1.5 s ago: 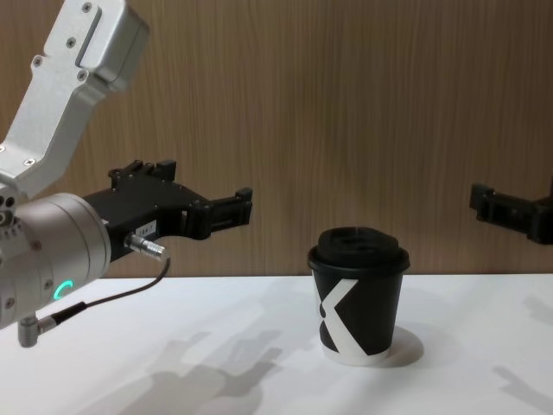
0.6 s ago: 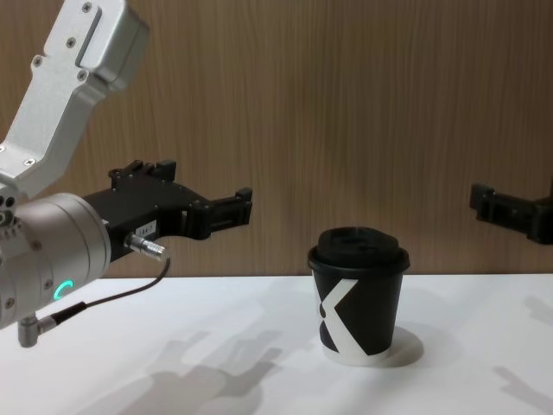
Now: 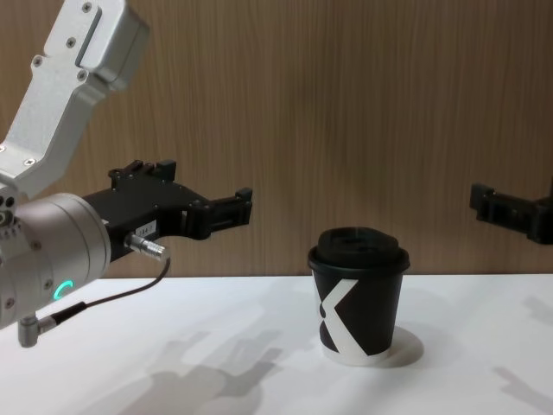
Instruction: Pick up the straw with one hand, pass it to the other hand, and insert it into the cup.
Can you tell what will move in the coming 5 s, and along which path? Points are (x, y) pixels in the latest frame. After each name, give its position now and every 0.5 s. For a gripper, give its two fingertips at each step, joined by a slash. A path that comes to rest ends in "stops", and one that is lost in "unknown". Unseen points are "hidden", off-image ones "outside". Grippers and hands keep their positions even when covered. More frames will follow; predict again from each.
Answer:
right gripper: (478, 196)/(551, 183) (478, 196)/(551, 183) (478, 196)/(551, 183) (478, 196)/(551, 183) (498, 207)/(551, 194) (531, 241)/(551, 227) outside outside outside outside outside

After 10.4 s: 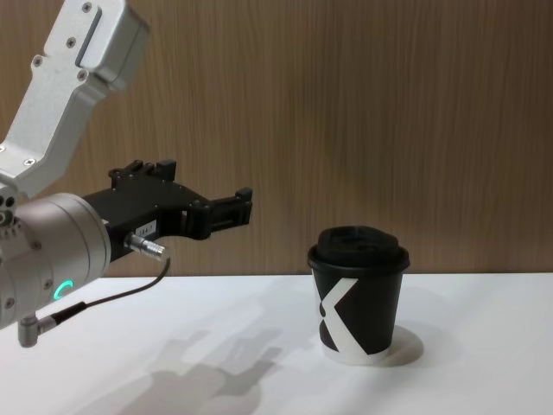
white straw: hidden hidden hidden (521, 131) (456, 111) (415, 101) (403, 98) (400, 97) stops
left gripper: (246, 199)/(169, 169) (246, 199)/(169, 169) (246, 199)/(169, 169) (246, 199)/(169, 169) (246, 199)/(169, 169) (247, 199)/(170, 169) (254, 193)/(177, 166) (274, 166)/(200, 151) (301, 121)/(231, 130) (315, 82)/(262, 119) (341, 52)/(305, 113)
right gripper: outside outside outside outside (506, 136)/(512, 130) (471, 128)/(477, 122) (460, 126)/(466, 120) stops

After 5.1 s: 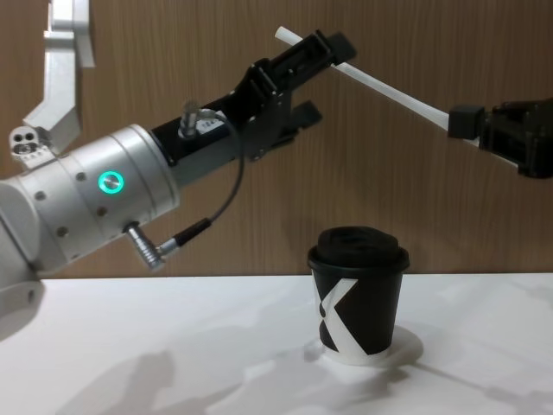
white straw: (399, 97) (399, 97) (399, 97) (399, 97) (399, 97) (398, 98) (396, 100) (394, 103) (390, 113) (381, 113) (351, 110)
left gripper: (347, 47)/(314, 112) (373, 31)/(344, 103) (380, 25)/(354, 99) (376, 25)/(350, 99) (367, 39)/(347, 94) (357, 54)/(344, 89) (347, 68)/(343, 80) (344, 73)/(341, 81) (342, 73)/(339, 82) (338, 72)/(336, 81) (324, 65)/(322, 73)
right gripper: (456, 125)/(462, 119) (456, 125)/(462, 119) (456, 125)/(462, 119) (456, 125)/(462, 119) (456, 125)/(462, 119) (456, 125)/(462, 119) (456, 125)/(462, 119) (453, 126)/(462, 118) (440, 131)/(463, 113) (428, 138)/(470, 108) (427, 141)/(474, 105)

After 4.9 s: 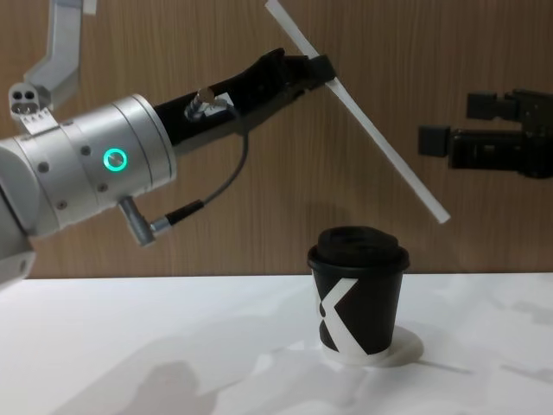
white straw: (358, 112) (326, 101) (318, 86) (326, 78) (339, 78) (349, 86) (351, 102) (351, 117) (352, 121) (357, 120) (360, 117)
left gripper: (328, 68)/(327, 77) (305, 50)/(304, 59) (305, 23)/(305, 33) (319, 10)/(319, 20) (332, 10)/(332, 19) (345, 17)/(343, 26) (350, 37)/(348, 45) (351, 61)/(349, 67) (353, 73)/(350, 78) (358, 75)/(355, 80) (361, 66)/(358, 71)

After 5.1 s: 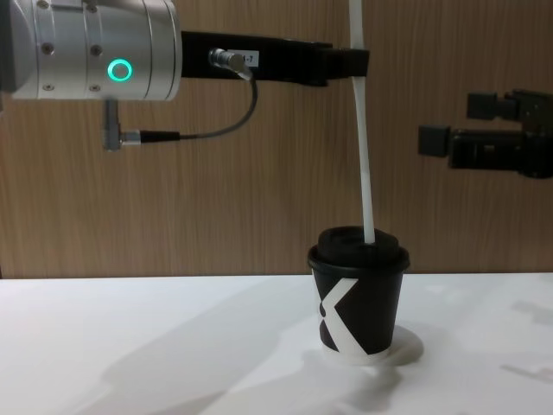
white straw: (361, 117) (359, 112) (362, 118) (360, 126) (359, 134) (367, 143) (371, 154) (369, 197) (368, 240) (367, 248) (367, 248)
left gripper: (361, 63)/(359, 69) (359, 58)/(356, 64) (363, 65)/(360, 71) (362, 80)/(359, 84) (360, 94)/(357, 97) (369, 103)/(365, 105) (372, 116)/(369, 117) (387, 123)/(358, 117) (401, 130)/(348, 118) (380, 123)/(320, 110) (351, 112)/(287, 99)
right gripper: (427, 141)/(474, 105) (427, 141)/(474, 105) (427, 141)/(474, 105) (427, 141)/(474, 105) (427, 141)/(474, 105) (427, 141)/(474, 105) (427, 141)/(474, 105) (427, 135)/(476, 101) (428, 129)/(477, 97) outside outside

